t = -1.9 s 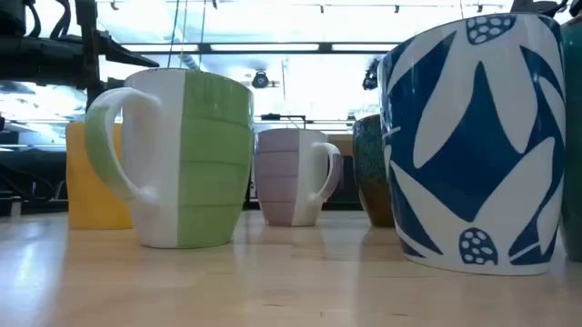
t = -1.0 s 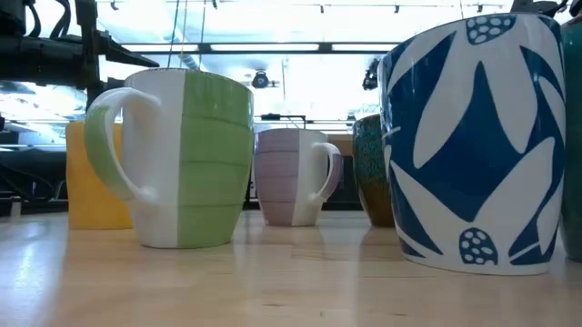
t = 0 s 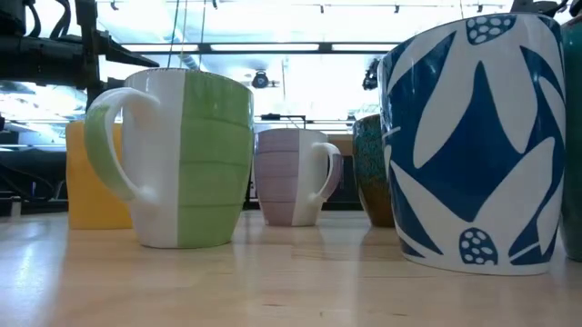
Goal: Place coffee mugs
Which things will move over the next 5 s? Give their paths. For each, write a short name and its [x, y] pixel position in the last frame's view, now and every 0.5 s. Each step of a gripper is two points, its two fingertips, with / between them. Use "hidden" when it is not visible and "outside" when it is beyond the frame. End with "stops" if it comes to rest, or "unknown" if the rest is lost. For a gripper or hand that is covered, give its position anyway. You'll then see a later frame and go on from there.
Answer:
robot's left gripper: [159, 84]/[160, 67] [156, 87]/[158, 70] [155, 31]/[151, 12] [153, 7]/outside [173, 13]/outside [196, 31]/[202, 9] [207, 51]/[218, 33] [205, 100]/[219, 88] [200, 113]/[214, 108] [199, 147]/[213, 144] [201, 174]/[216, 171]
robot's right gripper: [441, 52]/[441, 56] [441, 52]/[441, 56] [451, 39]/[451, 43] [456, 31]/[454, 36] [430, 29]/[430, 33] [403, 26]/[404, 30] [390, 23]/[392, 27] [377, 5]/[378, 9] outside stops

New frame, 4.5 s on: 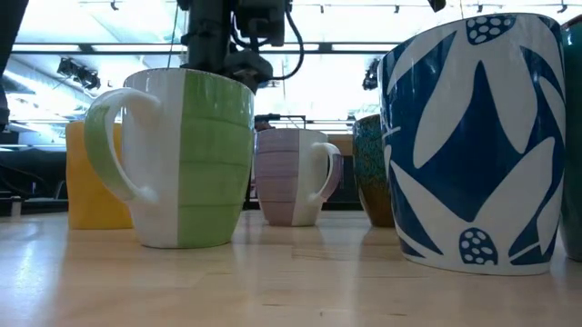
light blue mug: hidden hidden hidden hidden hidden hidden hidden hidden [219, 82] [256, 78] [274, 91]
robot's left gripper: [199, 147]/[213, 144] [201, 174]/[216, 171] [207, 174]/[219, 172] [206, 174]/[218, 172] [203, 181]/[214, 180] [201, 185]/[211, 185] [179, 167]/[180, 167] [163, 109]/[163, 108] [225, 82]/[225, 82] [257, 81]/[257, 81] [272, 96]/[272, 96]

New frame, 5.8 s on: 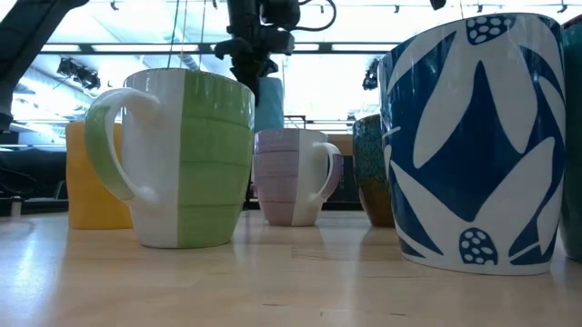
light blue mug: [264, 104] [267, 107] [269, 112] [271, 118] stops
robot's left gripper: [258, 106]/[257, 106] [263, 106]/[260, 105] [267, 107]/[266, 107] [275, 107]/[275, 107] [268, 110]/[267, 111] [270, 110]/[270, 110] [274, 99]/[275, 100] [277, 60]/[280, 50] [268, 28]/[266, 8] [289, 70]/[298, 54] [297, 111]/[314, 101]

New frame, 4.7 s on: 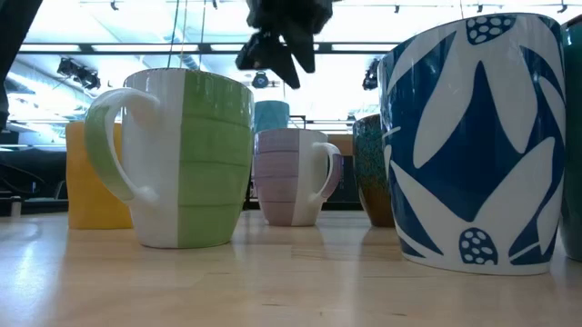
purple and white mug: [294, 176] [294, 176] [294, 176] [289, 176] [276, 176] [269, 149] [267, 103] [265, 90] [261, 99] [258, 108] [259, 110]
robot's left gripper: [298, 91]/[311, 77] [303, 108]/[320, 97] [309, 132]/[329, 122] [311, 160]/[330, 153] [277, 175]/[286, 172] [272, 160]/[273, 159] [285, 76]/[286, 75] [268, 84]/[269, 83] [267, 95]/[268, 94] [269, 104]/[270, 104] [266, 107]/[270, 106]

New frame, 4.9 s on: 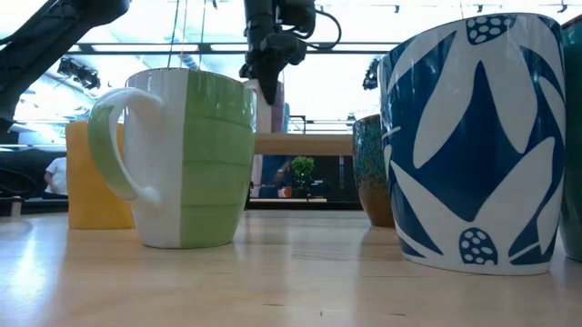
robot's left gripper: [267, 107]/[270, 106] [267, 98]/[271, 96] [278, 70]/[282, 67] [285, 20]/[286, 8] outside outside [266, 15]/outside [223, 27]/[215, 14] [206, 34]/[200, 23] [201, 19]/[198, 8] [198, 3]/outside
robot's right gripper: outside outside outside outside outside outside outside [323, 24]/[326, 29] [331, 44]/[335, 46] [325, 64]/[346, 73] [337, 101]/[366, 110]

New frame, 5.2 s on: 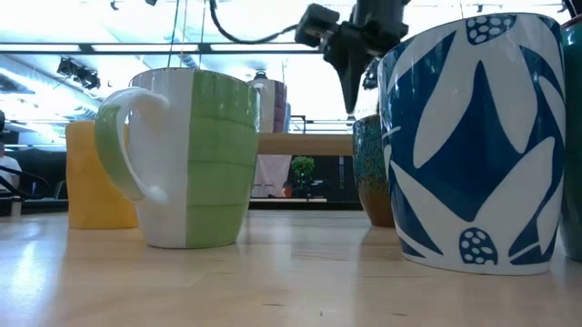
speckled teal and brown mug: [394, 169] [398, 170] [401, 170] [398, 171] [399, 172] [400, 172] [400, 172] [400, 172] [402, 172] [400, 166] [392, 153]
robot's right gripper: [350, 115]/[379, 122] [349, 152]/[378, 159] [357, 160]/[373, 164] [388, 157]/[391, 161] [432, 158]/[426, 160] [451, 152]/[430, 161] [405, 133]/[414, 147] [375, 141]/[405, 149] [386, 166]/[406, 172] [406, 171]/[410, 173] [407, 152]/[404, 155]

